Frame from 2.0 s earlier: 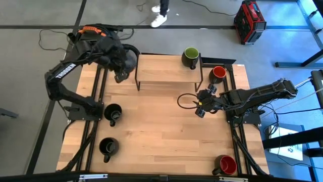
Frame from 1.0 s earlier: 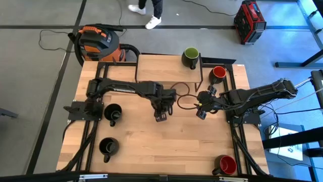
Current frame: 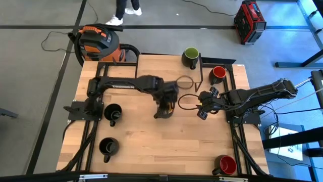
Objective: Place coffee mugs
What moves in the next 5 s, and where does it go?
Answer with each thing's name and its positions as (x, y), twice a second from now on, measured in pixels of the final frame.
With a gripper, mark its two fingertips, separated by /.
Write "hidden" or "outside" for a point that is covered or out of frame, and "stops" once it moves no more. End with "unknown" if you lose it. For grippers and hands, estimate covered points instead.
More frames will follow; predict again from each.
black mug with yellow interior: (165, 110) (165, 110) (166, 106) (168, 101) (169, 94) (170, 75) (170, 61) (170, 60) (171, 60) (172, 59) (173, 58)
robot's left gripper: (168, 106)/(168, 110) (171, 101)/(170, 105) (171, 104)/(169, 107) (169, 104)/(169, 104) (169, 79)/(169, 79) (165, 52)/(165, 52) (166, 51)/(167, 51) (167, 50)/(168, 52) (168, 51)/(169, 52) (169, 49)/(171, 52) (169, 46)/(171, 50)

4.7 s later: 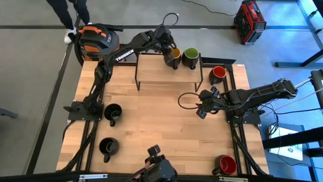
black mug with bright red interior: (218, 75) (218, 75) (218, 75) (218, 75) (218, 75) (218, 75) (218, 75) (218, 76) (219, 76) (218, 77) (204, 88)
robot's left gripper: (169, 48)/(171, 51) (169, 46)/(171, 50) (158, 82)/(159, 86) (140, 92)/(141, 96) (135, 92)/(136, 96) stops
robot's right gripper: (196, 104)/(200, 98) (196, 104)/(200, 98) (192, 104)/(195, 98) (193, 101)/(197, 95) (215, 74)/(222, 73) (215, 73)/(222, 71) (212, 75)/(219, 73) (210, 77)/(216, 75) (213, 78)/(213, 77) (216, 76)/(216, 76) (214, 84)/(214, 84)

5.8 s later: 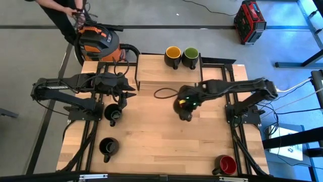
black mug with bright red interior: (182, 106) (176, 110) (174, 111) (172, 111) (170, 111) (170, 111) (170, 111) (170, 111) (169, 110) (169, 108) (169, 107)
robot's left gripper: (135, 90)/(136, 94) (135, 90)/(136, 94) (135, 90)/(136, 94) (135, 91)/(136, 95) (136, 88)/(137, 93) (145, 97)/(147, 104) (155, 114)/(159, 119) (168, 122)/(173, 127) (173, 118)/(179, 121) (166, 118)/(172, 122) (172, 121)/(178, 125)
robot's right gripper: (181, 111)/(181, 111) (172, 115)/(172, 115) (171, 115)/(171, 115) (167, 116)/(168, 115) (165, 114)/(168, 109) (185, 109)/(186, 101) (201, 113)/(201, 105) (203, 113)/(204, 105) stops

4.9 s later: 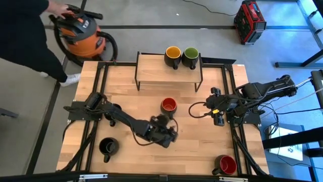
black mug with bright red interior: (169, 107) (168, 106) (168, 104) (168, 104) (167, 102) (167, 102) (167, 103) (166, 101) (154, 80) (151, 67) (153, 63)
robot's left gripper: (169, 122)/(175, 126) (168, 116)/(174, 119) (164, 115)/(170, 117) (168, 111)/(174, 113) (162, 110)/(168, 112) (164, 109)/(169, 111) (166, 111)/(168, 112) (167, 112)/(169, 113) (157, 89)/(159, 90) (155, 73)/(156, 74) (158, 69)/(160, 69)
robot's right gripper: (204, 114)/(203, 106) (204, 114)/(204, 106) (204, 114)/(204, 106) (204, 114)/(203, 106) (204, 114)/(203, 106) (203, 113)/(202, 105) (203, 113)/(202, 105) (203, 113)/(203, 105) (202, 111)/(202, 103) (200, 109)/(201, 101) (200, 109)/(201, 101)

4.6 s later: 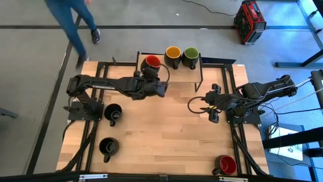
black mug with bright red interior: (151, 66) (153, 62) (153, 55) (152, 53) (155, 56) (153, 59) (151, 57) stops
robot's left gripper: (156, 73)/(158, 74) (158, 68)/(160, 69) (160, 61)/(161, 62) (162, 58)/(163, 58) (166, 64)/(167, 64) (163, 71)/(163, 72) (158, 67)/(158, 68) (159, 62)/(159, 63) (158, 63)/(158, 64) stops
robot's right gripper: (200, 109)/(201, 101) (200, 109)/(201, 101) (200, 108)/(201, 101) (200, 108)/(201, 101) (200, 108)/(201, 101) (198, 108)/(199, 101) (197, 105)/(198, 97) (192, 102)/(195, 94) (189, 102)/(192, 94) stops

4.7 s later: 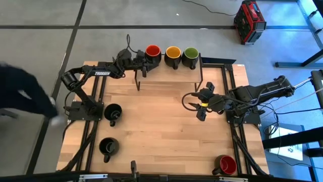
black mug with dark red interior: (225, 165) (225, 165) (225, 165) (225, 165) (225, 165) (225, 165) (225, 165) (225, 165) (225, 165) (215, 160) (194, 129)
robot's left gripper: (158, 63)/(159, 65) (157, 64)/(158, 66) (153, 64)/(154, 66) (152, 66)/(151, 69) (156, 107)/(156, 110) (157, 127)/(157, 130) (156, 129)/(156, 132) stops
robot's right gripper: (189, 103)/(191, 96) (189, 104)/(191, 97) (189, 105)/(191, 98) (188, 105)/(190, 97) (193, 127)/(193, 119) (210, 158)/(208, 149) (230, 165)/(229, 157) (229, 160)/(232, 153) (228, 159)/(230, 154) (216, 148)/(216, 148) (194, 119)/(194, 119)

